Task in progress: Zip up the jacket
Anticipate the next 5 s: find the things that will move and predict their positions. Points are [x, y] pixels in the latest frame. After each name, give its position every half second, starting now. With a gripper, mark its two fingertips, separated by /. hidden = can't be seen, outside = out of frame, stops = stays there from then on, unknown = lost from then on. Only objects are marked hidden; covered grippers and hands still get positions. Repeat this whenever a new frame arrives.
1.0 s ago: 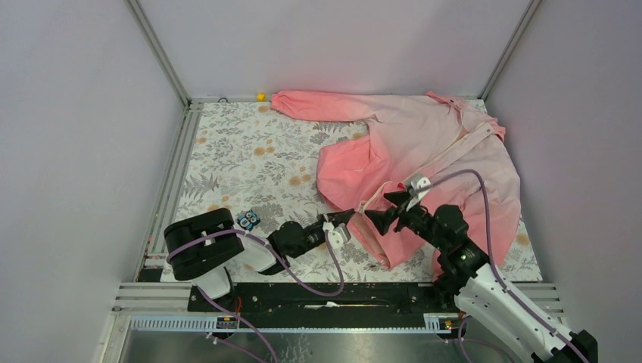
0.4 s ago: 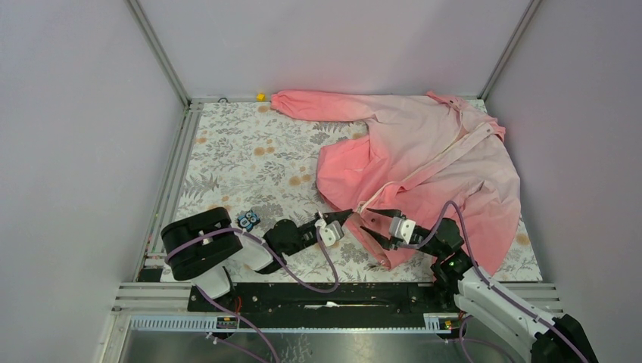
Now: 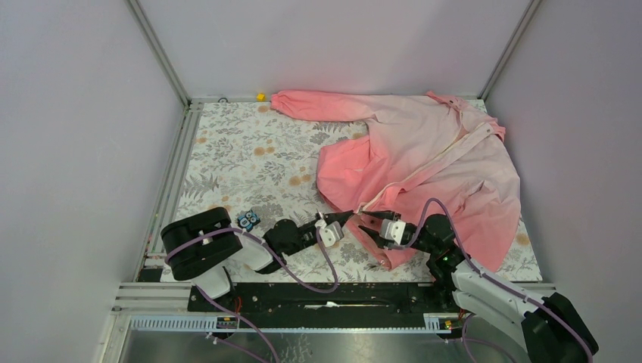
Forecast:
robot's left gripper: [355, 213]/[355, 213] [355, 215]/[355, 215] [356, 215]/[356, 216] [355, 217]/[355, 217] [355, 218]/[355, 218] [355, 217]/[355, 217] [353, 213]/[353, 213] [350, 209]/[353, 214] [361, 226]/[374, 223] [358, 225]/[367, 216] [360, 215]/[365, 210]
robot's right gripper: [358, 225]/[362, 212] [358, 222]/[361, 211] [358, 219]/[360, 212] [357, 220]/[359, 213] [358, 216]/[358, 216] [363, 204]/[363, 204] [370, 192]/[370, 192] [396, 183]/[396, 183] [381, 193]/[381, 193] [377, 195]/[377, 195] [375, 196]/[375, 196]

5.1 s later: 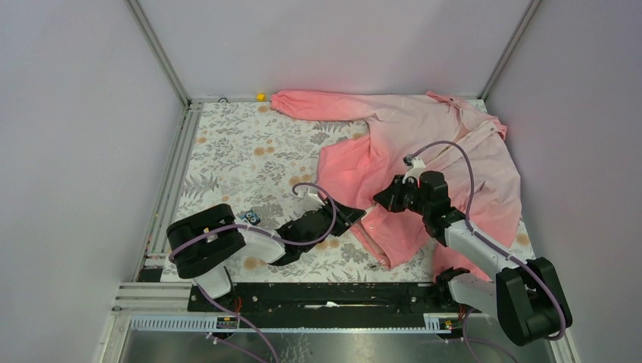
robot's left gripper: [360, 214]/[364, 211] [361, 213]/[362, 212] [361, 213]/[364, 210] [348, 219]/[349, 219] [342, 225]/[343, 225] [346, 230]/[346, 230] [344, 231]/[345, 230] [336, 238]/[349, 229] [318, 213]/[335, 207] [259, 127]/[275, 140] unknown
robot's right gripper: [374, 197]/[374, 197] [371, 200]/[373, 200] [373, 199]/[373, 199] [387, 195]/[387, 195] [432, 168]/[432, 168] [467, 134]/[467, 134] [488, 106]/[488, 106] [479, 104]/[504, 113] [408, 151]/[433, 162] [510, 170]/[543, 173] unknown

